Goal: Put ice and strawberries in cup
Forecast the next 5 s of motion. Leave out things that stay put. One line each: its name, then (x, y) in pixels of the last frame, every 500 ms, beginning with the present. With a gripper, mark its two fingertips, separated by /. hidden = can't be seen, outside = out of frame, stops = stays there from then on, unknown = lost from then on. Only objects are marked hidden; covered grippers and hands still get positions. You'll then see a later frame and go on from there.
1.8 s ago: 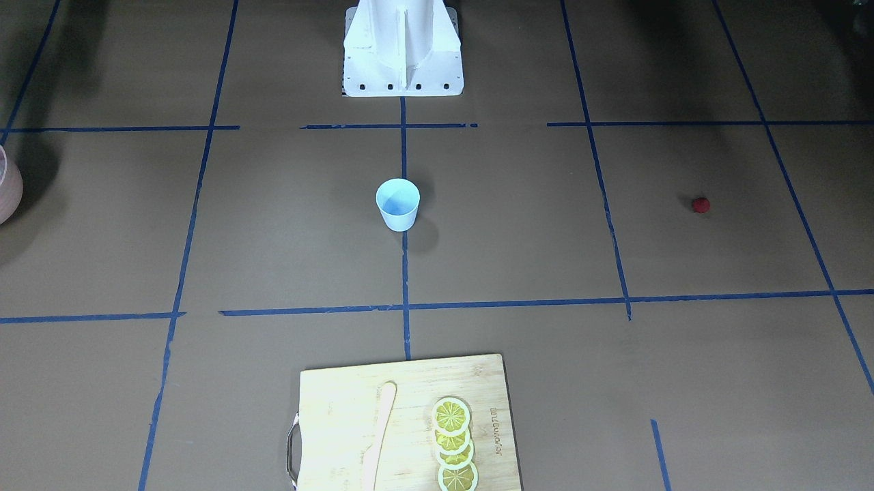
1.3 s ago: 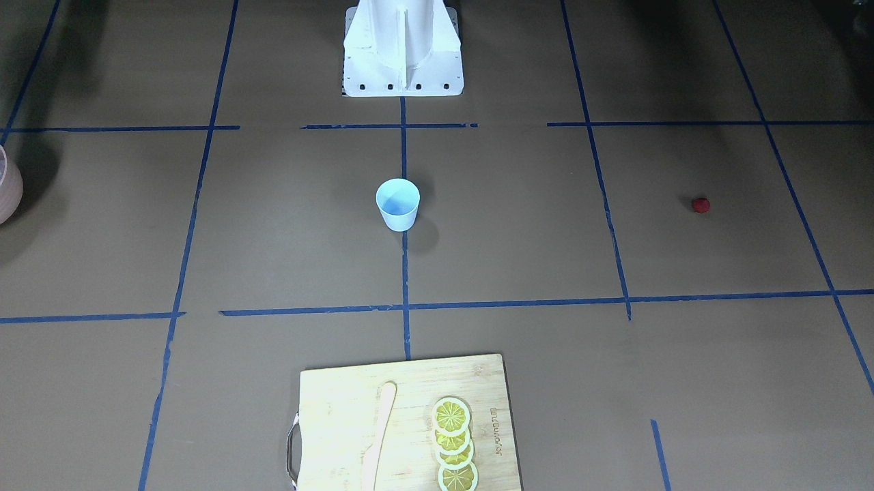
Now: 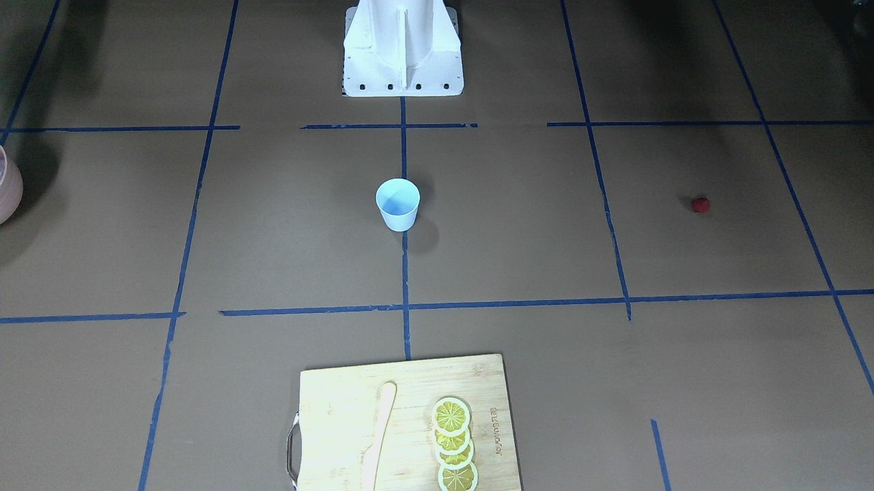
clear ice cube: hidden hidden hidden hidden hidden hidden (344, 185) (366, 190) (392, 194) (396, 199) (398, 204)
black two-finger gripper: outside outside outside outside outside outside (336, 184)/(352, 183) (357, 188)/(374, 187) (382, 193)/(399, 192) (371, 194)/(402, 191) (356, 194)/(402, 190)

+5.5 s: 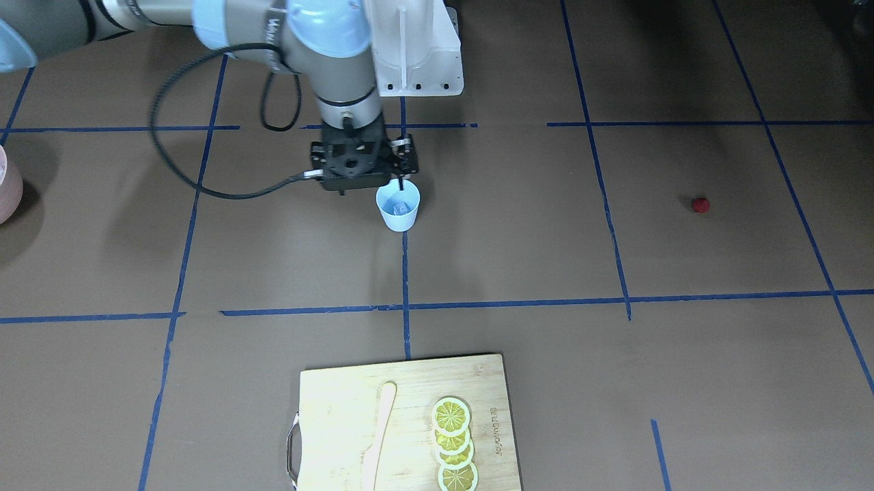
black two-finger gripper: (341, 194)/(402, 188) (243, 194)/(310, 186) (145, 195)/(218, 185) outside outside outside outside outside outside outside outside

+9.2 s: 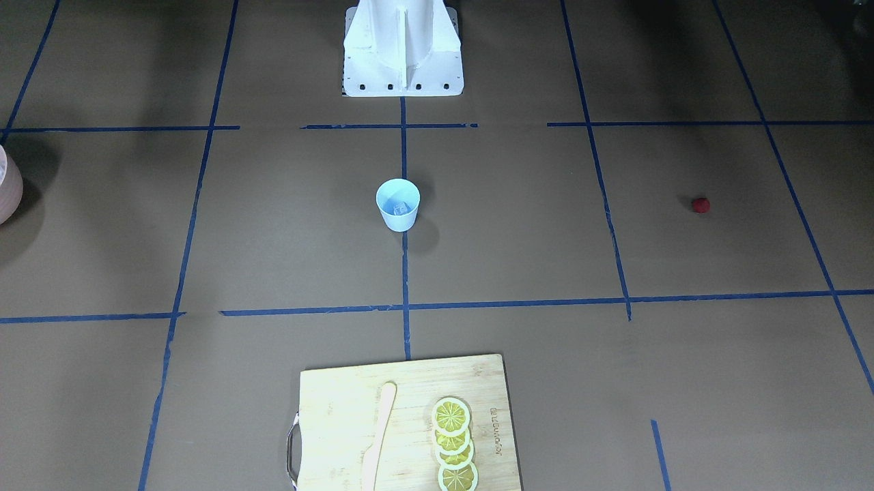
clear ice cube: hidden (141, 177) (241, 177) (308, 181) (361, 186) (388, 192) (391, 198) (394, 204) stops
black two-finger gripper: outside (131, 180)/(153, 176) (232, 180)/(252, 176) (300, 183)/(318, 180) (353, 188)/(370, 185) (379, 189)/(399, 186) (380, 188)/(407, 185) (381, 187)/(414, 183) (329, 186)/(376, 181) (258, 184)/(321, 178) (160, 181)/(232, 170)

